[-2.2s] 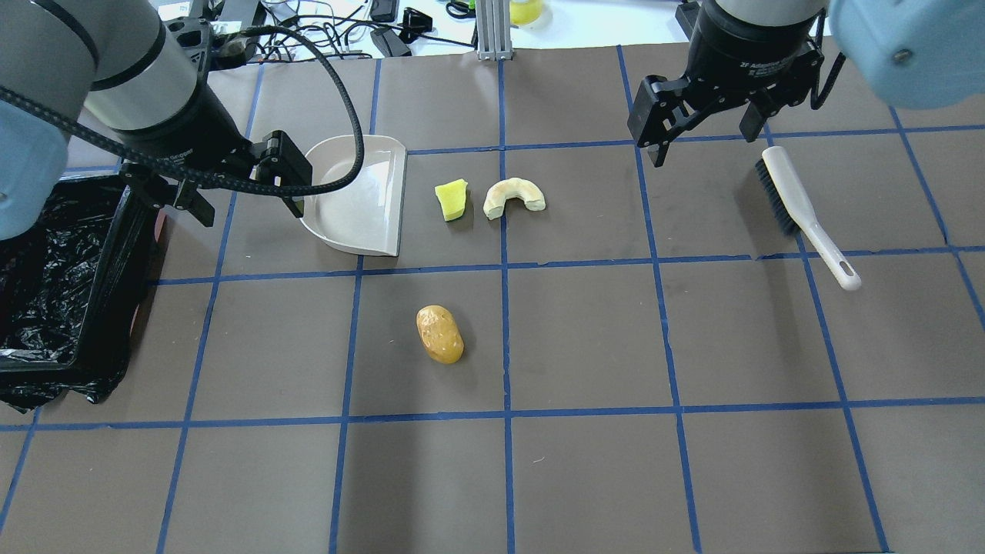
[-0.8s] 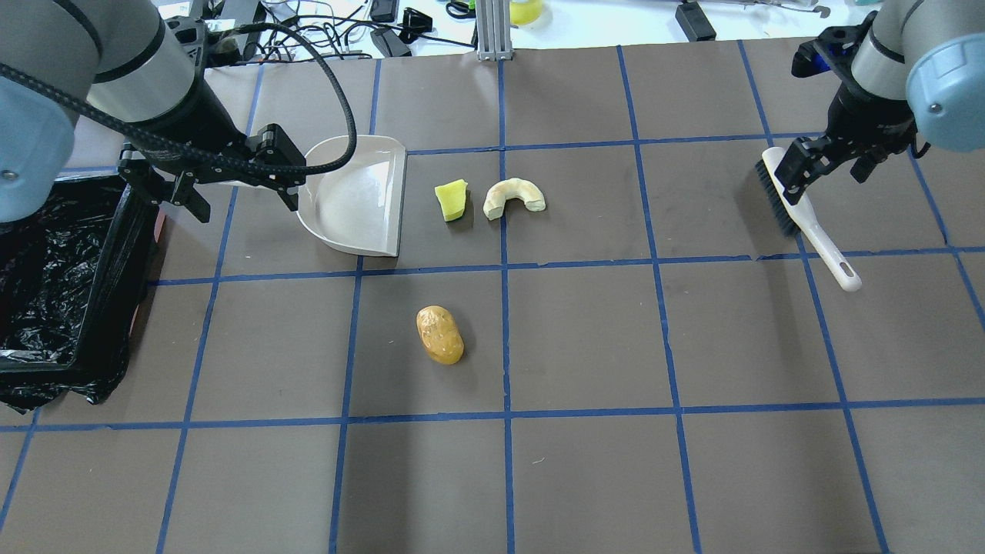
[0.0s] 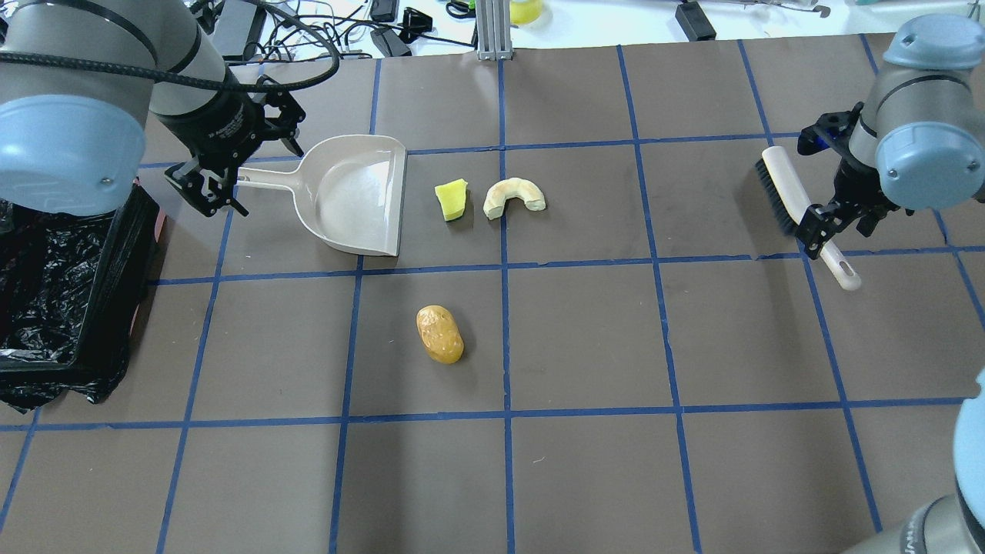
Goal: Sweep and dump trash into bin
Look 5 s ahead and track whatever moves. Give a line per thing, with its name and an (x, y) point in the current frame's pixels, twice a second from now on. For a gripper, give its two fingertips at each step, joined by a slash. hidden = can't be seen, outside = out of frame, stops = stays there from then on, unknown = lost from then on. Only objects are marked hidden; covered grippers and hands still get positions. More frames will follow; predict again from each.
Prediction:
white hand brush with black bristles: (800, 209) (800, 209) (796, 210) (790, 202) (753, 171) (657, 168) (584, 180) (546, 191) (525, 190) (533, 185) (544, 193)
robot's left gripper: (244, 210)/(294, 157) (250, 213)/(281, 156) (243, 203)/(268, 146) (233, 199)/(244, 147) (245, 185)/(252, 136) (255, 184)/(260, 136) (244, 188)/(251, 141) (248, 198)/(255, 152) (251, 199)/(257, 160) (258, 184)/(260, 167) (251, 183)/(254, 166)
robot's right gripper: (812, 254)/(861, 234) (814, 283)/(861, 265) (824, 281)/(847, 274) (831, 271)/(847, 266) (781, 242)/(800, 238) (660, 235)/(679, 233) (579, 247)/(597, 248) (522, 260)/(539, 261) (518, 258)/(535, 258) (534, 248)/(552, 247) (551, 264)/(568, 262)

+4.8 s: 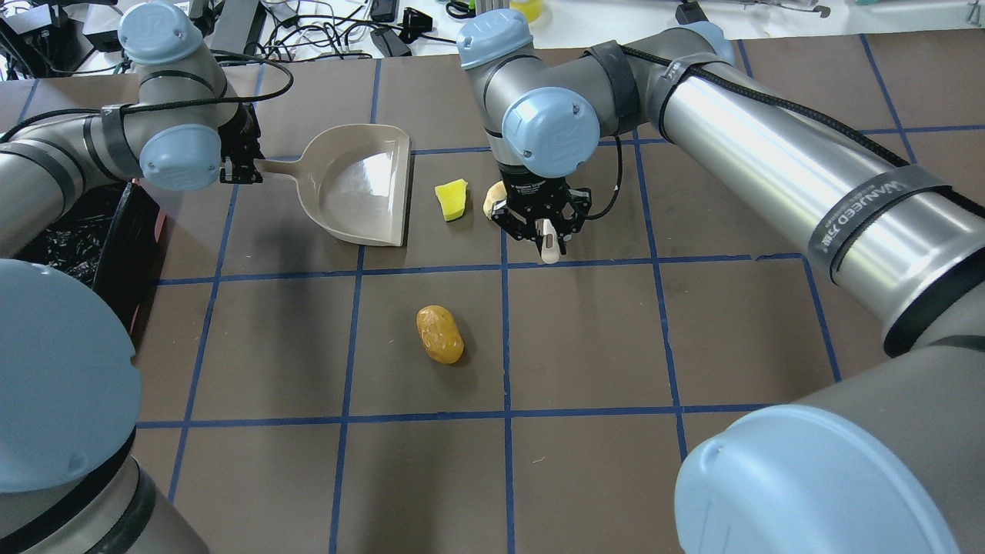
beige dustpan: (348, 182) (347, 185) (350, 187) (355, 188) (355, 188) (355, 188) (355, 188) (354, 187) (350, 199) (345, 237) (339, 274)
white hand brush with black bristles: (542, 186) (546, 203) (524, 213) (487, 220) (453, 212) (419, 203) (389, 188) (406, 184) (447, 214) (484, 300) (481, 375)
yellow sponge piece: (451, 198) (451, 198) (443, 197) (430, 195) (396, 188) (362, 182) (335, 191) (333, 195) (332, 207) (327, 246) (322, 282)
pale curved bread piece: (514, 195) (514, 195) hidden hidden hidden (397, 180) (370, 175) (371, 174) (373, 185) (372, 223) (366, 258)
robot's left gripper: (256, 182)/(259, 165) (250, 182)/(253, 165) (261, 185)/(264, 168) (265, 186)/(267, 170) (261, 186)/(264, 169) (262, 186)/(264, 169) (262, 186)/(264, 169) (261, 184)/(264, 168) (256, 190)/(260, 173) (251, 234)/(255, 217) (242, 277)/(246, 258)
robot's right gripper: (546, 254)/(564, 252) (554, 275)/(571, 273) (532, 285)/(549, 284) (491, 290)/(507, 290) (444, 279)/(460, 280) (400, 264)/(416, 266) (381, 254)/(397, 256) (407, 252)/(425, 252) (460, 288)/(480, 287) (496, 381)/(517, 383) (465, 463)/(485, 469)

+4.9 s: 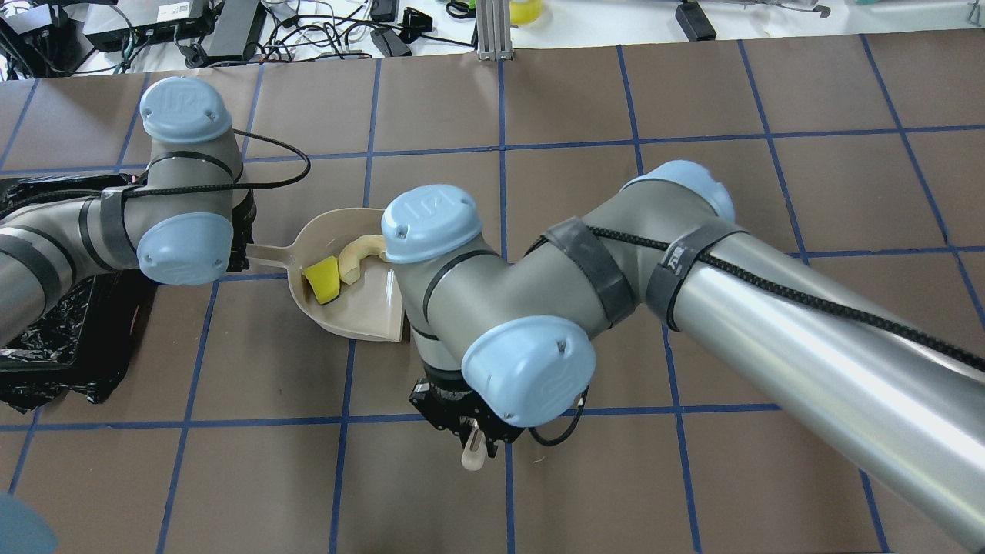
beige dustpan: (339, 271) (341, 295) (344, 310) (348, 323) (350, 325) (351, 325) (351, 323) (352, 319) (358, 315) (367, 313) (374, 294)
white hand brush with black bristles: (482, 371) (475, 400) (475, 406) (471, 406) (435, 388) (387, 364) (376, 353) (387, 331) (435, 293) (510, 257) (586, 233)
yellow sponge piece: (322, 279) (324, 304) (325, 316) (331, 328) hidden hidden hidden hidden (341, 323) (351, 323) (358, 308)
pale curved bread piece: (366, 255) (366, 275) (367, 290) (369, 305) hidden (374, 286) (367, 282) (363, 281) (364, 283) (377, 280) (386, 261)
orange-yellow potato: hidden hidden hidden hidden (409, 319) (378, 306) (364, 302) hidden hidden (436, 288) (545, 305)
robot's left gripper: (242, 272)/(246, 254) (243, 300)/(245, 280) (244, 308)/(249, 288) (251, 318)/(257, 298) (255, 318)/(261, 298) (254, 315)/(259, 296) (254, 314)/(259, 295) (254, 310)/(260, 290) (261, 306)/(266, 286) (273, 305)/(278, 285) (274, 291)/(279, 271)
robot's right gripper: (470, 454)/(490, 459) (454, 484)/(473, 490) (450, 492)/(469, 498) (443, 491)/(461, 497) (412, 470)/(430, 475) (364, 444)/(382, 447) (356, 433)/(374, 435) (370, 418)/(389, 418) (436, 373)/(457, 373) (550, 322)/(572, 320) (590, 315)/(612, 312)

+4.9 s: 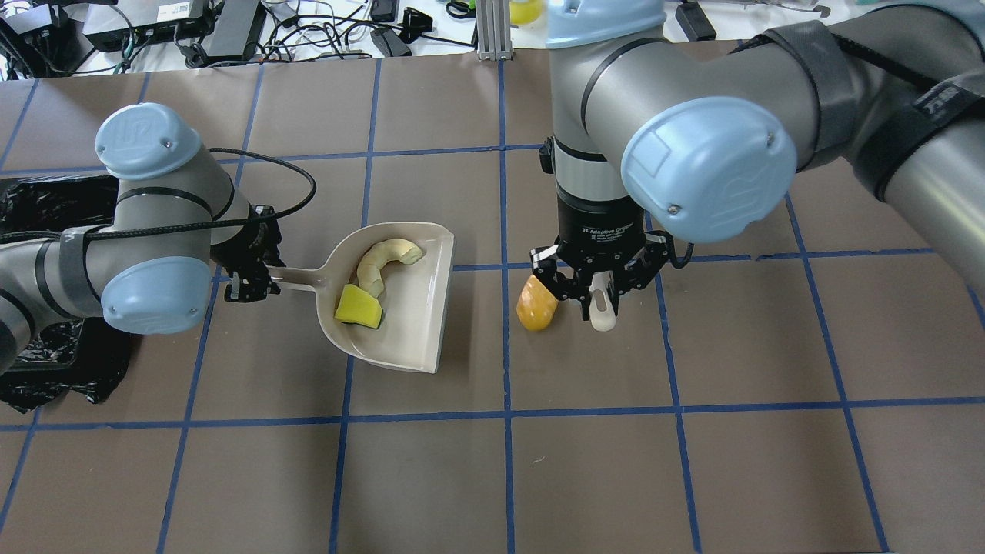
beige dustpan: (374, 294) (373, 291) (357, 301) (354, 307) stops
white hand brush with black bristles: (585, 232) (590, 238) (650, 333) (636, 355) (619, 371) (579, 357) (518, 345) (459, 331) (413, 317) (387, 308) (380, 295)
yellow sponge piece: (359, 308) (357, 306) (338, 311) (335, 317) (331, 321) (330, 318) stops
pale curved bread piece: (386, 262) (385, 260) (368, 270) (364, 275) (360, 280) (358, 277) (359, 275) (358, 276) (357, 277) hidden hidden
orange-yellow potato: (539, 302) (581, 323) (589, 343) (589, 344) (589, 345) hidden hidden hidden hidden hidden (362, 354)
robot's left gripper: (275, 292)/(279, 272) (270, 294)/(275, 275) (255, 296)/(261, 277) stops
robot's right gripper: (588, 315)/(611, 312) (624, 347)/(648, 345) (651, 422)/(674, 424) (636, 459)/(657, 465) (600, 451)/(620, 456) (555, 434)/(574, 438) (494, 418)/(512, 421) (444, 410)/(462, 413) (384, 390)/(402, 392) (358, 380)/(376, 382) (357, 367)/(376, 369)

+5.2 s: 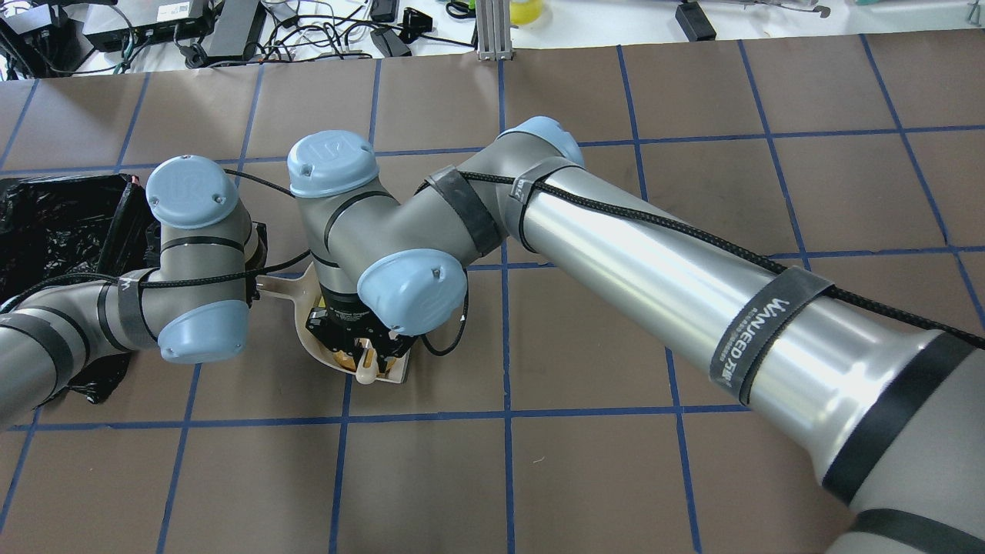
beige dustpan: (351, 306) (360, 299) (363, 279) (338, 236) (272, 204) (189, 178) (117, 187) (56, 207) (15, 227) (5, 242) (7, 249)
white hand brush with black bristles: (380, 289) (469, 243) (604, 179) (704, 146) (754, 150) (784, 169) (793, 183) (794, 191) (792, 190) (790, 192) (788, 197)
yellow sponge piece: (329, 311) (343, 309) (347, 294) (324, 256) (258, 229) (175, 206) (103, 215) (40, 233) (5, 245) hidden hidden
pale curved bread piece: hidden (369, 265) (373, 250) (349, 209) (283, 179) (201, 153) (133, 162) (70, 180) (22, 191) (9, 197) (4, 203)
orange-yellow potato: (362, 354) (375, 345) (378, 325) (351, 278) (284, 245) (200, 218) (124, 230) (55, 253) (7, 273) hidden hidden
robot's left gripper: (254, 297)/(260, 278) (264, 292)/(269, 273) (268, 285)/(273, 266) (248, 259)/(252, 240) (190, 224)/(193, 205) (91, 214)/(94, 194) outside/(1, 211) outside outside outside outside
robot's right gripper: (367, 365)/(386, 367) (456, 330)/(477, 330) (604, 266)/(625, 263) (725, 220)/(745, 216) (778, 206)/(797, 203) (801, 231)/(819, 230) (807, 256)/(825, 255) (808, 258)/(826, 257) (808, 257)/(826, 255) (800, 253)/(832, 249) (794, 243)/(845, 237)

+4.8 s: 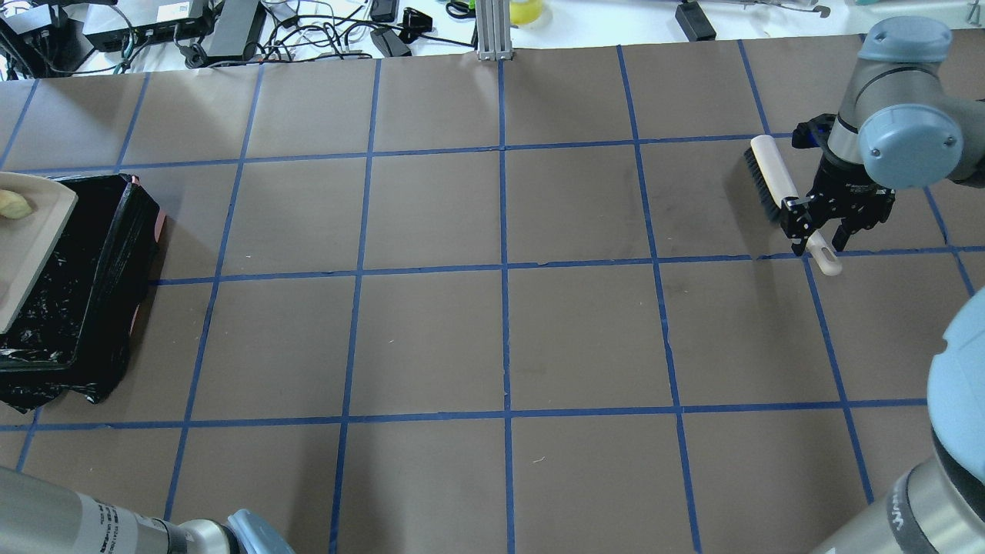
beige dustpan: (8, 251) (6, 247) (12, 241) (10, 246) (8, 250) (5, 251) (4, 237) (4, 222) (5, 215) (4, 207) (4, 201)
pale curved bread piece: (5, 205) (3, 202) (23, 195) (23, 209) (20, 224) (13, 236) (18, 231) (56, 245) (89, 272) stops
orange-yellow potato: hidden hidden (11, 264) (64, 273) (95, 279) (97, 279) (97, 279) (93, 283) stops
robot's right gripper: (794, 249)/(841, 244) (798, 218)/(851, 212) (764, 163)/(833, 155) (701, 147)/(780, 138) (663, 171)/(747, 164) (667, 196)/(754, 189) (663, 193)/(750, 187) (660, 159)/(746, 153) stops

